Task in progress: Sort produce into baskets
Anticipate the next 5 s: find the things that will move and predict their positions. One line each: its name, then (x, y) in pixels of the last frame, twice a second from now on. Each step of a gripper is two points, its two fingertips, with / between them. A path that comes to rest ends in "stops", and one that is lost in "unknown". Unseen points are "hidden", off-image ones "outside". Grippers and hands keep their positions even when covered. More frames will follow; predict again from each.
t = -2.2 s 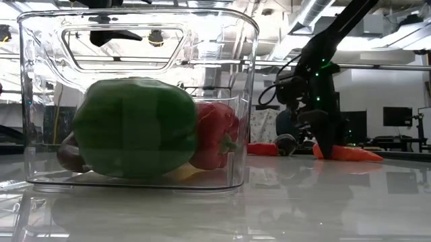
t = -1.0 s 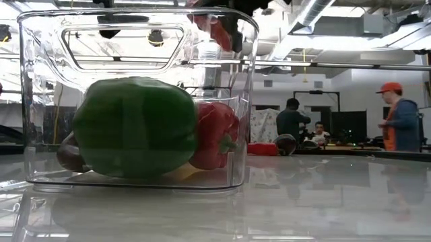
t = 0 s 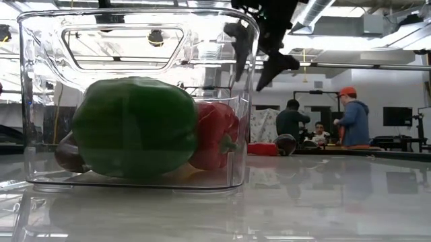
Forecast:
red chili pepper: (261, 149) (261, 149) (261, 149) (259, 149) (247, 130) (224, 100) (200, 100) hidden hidden hidden hidden
dark purple eggplant: (286, 145) (287, 145) (289, 145) (297, 145) (299, 145) (295, 145) stops
robot's left gripper: (143, 6)/outside (146, 14)/outside (147, 26)/outside (142, 37)/(154, 9) (142, 36)/(154, 8) (144, 34)/(154, 4) (152, 13)/outside (152, 10)/outside (149, 6)/outside (146, 18)/outside (145, 21)/outside
robot's right gripper: (238, 81)/(257, 92) (250, 107)/(261, 110) (259, 133)/(264, 135) (266, 156)/(268, 156) (258, 146)/(261, 149) (232, 55)/(233, 71) (207, 31)/(210, 57) (236, 83)/(243, 89) (267, 104)/(273, 102) (278, 108)/(284, 109) (289, 134)/(295, 134)

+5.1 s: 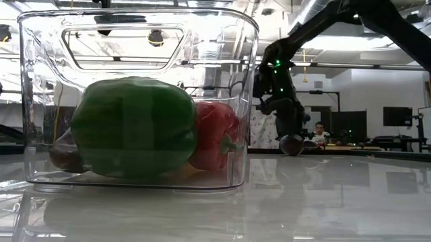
dark purple eggplant: (292, 145) (294, 145) (300, 145) (257, 103) (219, 70) (209, 74) (221, 106) stops
robot's left gripper: (145, 21)/outside (145, 21)/outside (141, 20)/outside (141, 20)/outside (141, 16)/outside (141, 11)/outside (137, 20)/outside (139, 30)/outside (136, 37)/(146, 3) (135, 40)/(146, 7) (134, 42)/(146, 10)
robot's right gripper: (292, 137)/(298, 137) (280, 148)/(286, 145) (290, 153)/(293, 149) (260, 130)/(265, 133) (196, 52)/(206, 78) (187, 38)/(206, 74) (239, 56)/(245, 71) (275, 119)/(261, 123) (260, 133)/(241, 134) (241, 142)/(223, 142) (238, 151)/(226, 151)

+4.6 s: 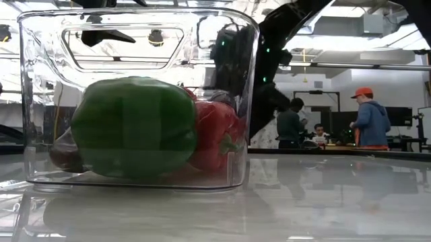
robot's left gripper: (135, 40)/(146, 8) (134, 42)/(146, 10) (134, 41)/(145, 7) (146, 11)/outside (144, 9)/outside (139, 15)/outside (132, 28)/outside (121, 40)/(116, 0) (113, 60)/(109, 22) (113, 74)/(107, 35) (111, 94)/(115, 66)
robot's right gripper: (239, 146)/(221, 146) (238, 151)/(227, 151) (214, 115)/(210, 115) (159, 49)/(166, 58) (159, 42)/(169, 56) (169, 37)/(181, 57) (206, 30)/(216, 47) (249, 17)/(256, 40) (277, 17)/(283, 42) (280, 24)/(284, 54) (282, 0)/(280, 32)

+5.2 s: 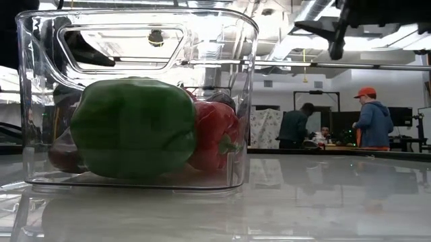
robot's right gripper: outside/(293, 23) outside/(320, 2) outside/(334, 5) (349, 1)/(342, 19) (356, 1)/(342, 21) (345, 50)/(335, 66) (345, 55)/(335, 71) stops

